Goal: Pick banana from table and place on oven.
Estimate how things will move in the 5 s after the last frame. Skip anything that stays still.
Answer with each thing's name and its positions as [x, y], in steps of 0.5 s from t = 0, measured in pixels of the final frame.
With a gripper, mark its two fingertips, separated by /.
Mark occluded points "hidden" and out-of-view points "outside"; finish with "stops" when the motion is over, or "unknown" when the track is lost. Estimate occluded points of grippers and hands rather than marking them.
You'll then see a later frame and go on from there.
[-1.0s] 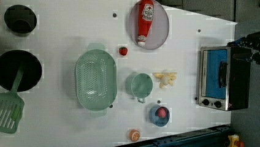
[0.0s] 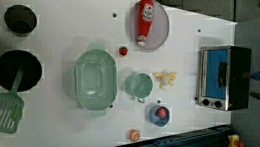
peeled banana toy: [165, 79] [165, 79] [165, 79] [165, 79] [167, 77] [178, 76] [198, 74] [235, 74] [251, 77] [248, 81] [245, 85]
robot gripper: [242, 76]/[249, 93] [208, 73]/[216, 89] [174, 70]/[184, 84] [162, 77]/[171, 89] [164, 76]/[171, 83] [175, 75]/[181, 80] [195, 73]/[203, 78] [234, 71]/[241, 76] [253, 72]/[259, 78] [253, 76]/[259, 83] [253, 79]/[259, 88]

